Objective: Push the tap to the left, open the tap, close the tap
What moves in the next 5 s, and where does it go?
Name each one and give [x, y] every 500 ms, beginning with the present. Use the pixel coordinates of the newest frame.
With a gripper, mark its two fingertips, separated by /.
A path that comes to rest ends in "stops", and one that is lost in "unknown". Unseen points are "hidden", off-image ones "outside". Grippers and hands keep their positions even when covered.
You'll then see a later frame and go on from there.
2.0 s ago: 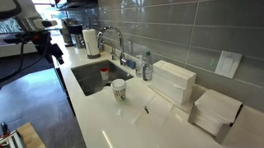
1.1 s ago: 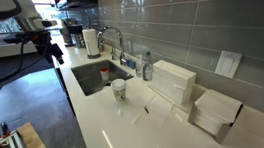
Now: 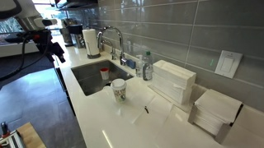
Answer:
gripper: [65, 63]/[54, 62] [83, 52]/[73, 51] [97, 44]/[93, 43] [99, 40]/[98, 40] [100, 40]/[100, 40] [100, 40]/[100, 40] [100, 40]/[100, 40] [100, 39]/[100, 39] [97, 38]/[96, 38] [97, 38]/[97, 38] [100, 42]/[100, 42]

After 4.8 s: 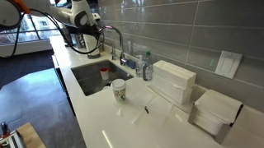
gripper: [98, 39]/[98, 39] [106, 46]/[105, 46] [112, 53]/[112, 53] [117, 56]/[116, 56] [119, 56]/[119, 56] [121, 57]/[121, 57] [124, 58]/[123, 58] [124, 57]/[124, 57] [124, 55]/[124, 55] [125, 53]/[125, 53] [127, 56]/[127, 55]

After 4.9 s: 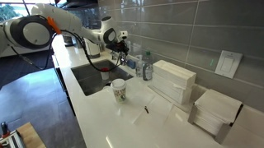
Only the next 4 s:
gripper: [127, 55]/[127, 55] [127, 57]/[126, 57] [126, 58]/[126, 58] [125, 59]/[125, 59] [124, 58]/[124, 58] [124, 57]/[124, 57] [124, 55]/[124, 55] [116, 51]/[115, 51] [109, 44]/[103, 44]

